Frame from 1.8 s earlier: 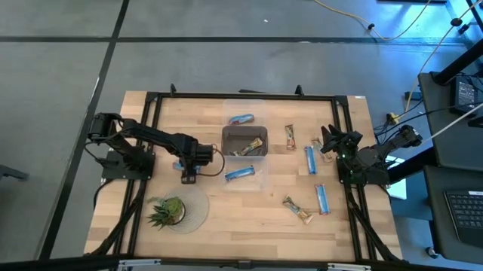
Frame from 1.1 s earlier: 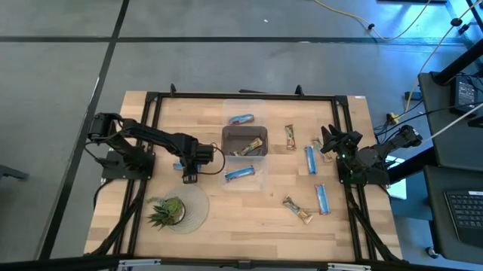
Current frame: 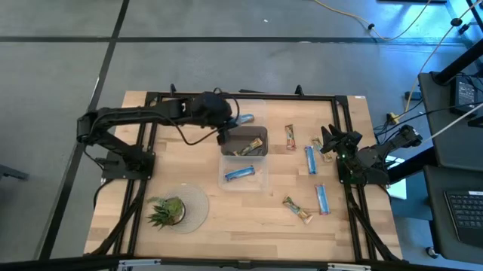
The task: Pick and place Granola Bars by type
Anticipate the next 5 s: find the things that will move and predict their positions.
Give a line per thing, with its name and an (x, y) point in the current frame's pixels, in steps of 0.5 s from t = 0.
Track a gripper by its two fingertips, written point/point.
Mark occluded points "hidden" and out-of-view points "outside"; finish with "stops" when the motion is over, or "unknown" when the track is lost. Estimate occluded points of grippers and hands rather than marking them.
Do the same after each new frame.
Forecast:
blue granola bar with pink ends: (225, 122) (241, 105) (243, 110) (241, 116) stops
robot's left gripper: (235, 121)/(237, 125) (248, 101)/(250, 105) (251, 106)/(252, 110) (246, 112)/(247, 115) (246, 114)/(248, 117) (246, 113)/(248, 117) (247, 111)/(249, 116) (233, 98)/(235, 105) (215, 100)/(217, 107) stops
robot's right gripper: (322, 127)/(329, 125) (322, 127)/(329, 125) (323, 126)/(329, 125) (323, 126)/(329, 125) (322, 127)/(329, 125) (322, 127)/(329, 125) (322, 127)/(328, 125) (320, 128)/(325, 125) (327, 116)/(335, 111) (323, 108)/(333, 103) (303, 107)/(312, 102)

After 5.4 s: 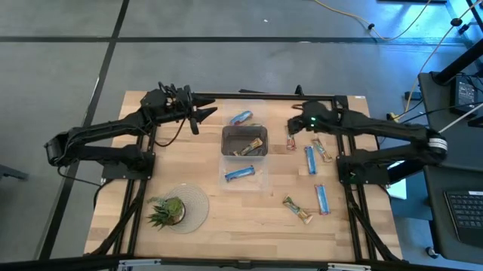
gold granola bar with red ends: (290, 137) (290, 137) (290, 137) (293, 136) (277, 113) (265, 109) (255, 113) (250, 115) stops
robot's right gripper: (289, 121)/(298, 119) (285, 137)/(295, 134) (285, 143)/(294, 140) (291, 141)/(295, 140) (277, 120)/(280, 119) (253, 108)/(255, 105) (251, 118)/(253, 115) (252, 118)/(254, 115) (258, 117)/(264, 110) (294, 137)/(304, 133) (305, 159)/(315, 157)

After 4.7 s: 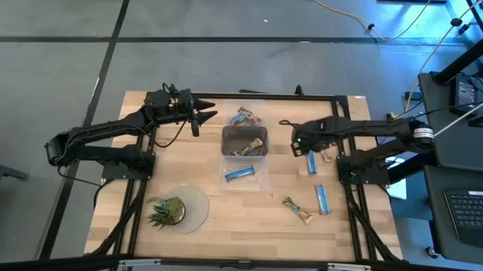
blue granola bar: (310, 160) (310, 160) (310, 160) (311, 160) (292, 150) (272, 151) (256, 162) (243, 170) (248, 176) stops
robot's right gripper: (304, 150)/(314, 147) (306, 161)/(315, 158) (305, 163)/(315, 161) (309, 163)/(313, 162) (297, 157)/(299, 156) (264, 147)/(265, 145) (248, 168)/(248, 165) (248, 172)/(248, 169) (248, 172)/(249, 166) (278, 133)/(283, 127) (311, 131)/(320, 126)

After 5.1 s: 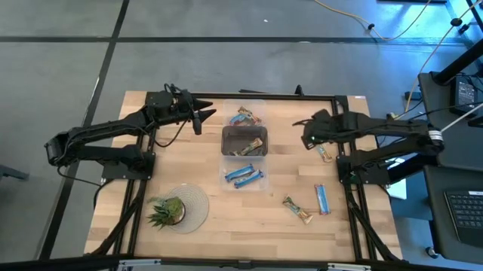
gold granola bar: (321, 150) (321, 150) (321, 150) (321, 150) (320, 150) (311, 141) (273, 118) (248, 122) (243, 138) stops
robot's right gripper: (313, 134)/(324, 129) (312, 146)/(327, 144) (312, 153)/(325, 151) (315, 154)/(324, 153) (318, 154)/(322, 153) (308, 147)/(312, 146) (273, 115)/(276, 113) (248, 134)/(250, 130) (249, 145)/(250, 142) (250, 146)/(252, 142) (253, 147)/(256, 139)

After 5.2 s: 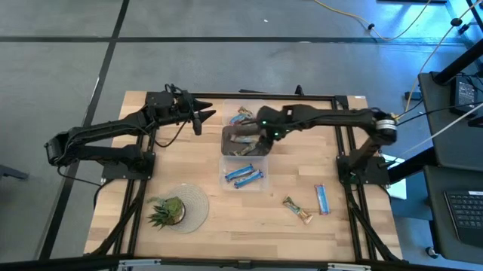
blue granola bar with pink ends: (322, 199) (322, 199) (322, 199) (322, 199) (322, 199) (322, 199) (317, 195) (297, 160) (277, 122) (259, 99) (250, 109)
robot's right gripper: (261, 144)/(267, 136) (295, 164)/(304, 159) (311, 186)/(321, 183) (321, 199)/(332, 198) (318, 201)/(328, 199) (319, 200)/(327, 199) (316, 198)/(320, 197) (292, 166)/(295, 165) (274, 112)/(277, 108) (255, 100)/(257, 96) (252, 115)/(254, 111)

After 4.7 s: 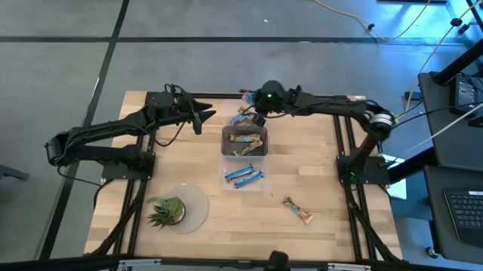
blue granola bar with pink ends: (254, 102) (248, 114) (246, 117) stops
robot's right gripper: (252, 106)/(254, 102) (251, 116)/(253, 112) (247, 113)/(251, 105) (260, 137)/(263, 128) (288, 181)/(292, 172) (292, 206)/(296, 197) (294, 212)/(298, 203) (292, 214)/(298, 201) (291, 215)/(300, 202) (295, 210)/(299, 203) (294, 206)/(296, 203)

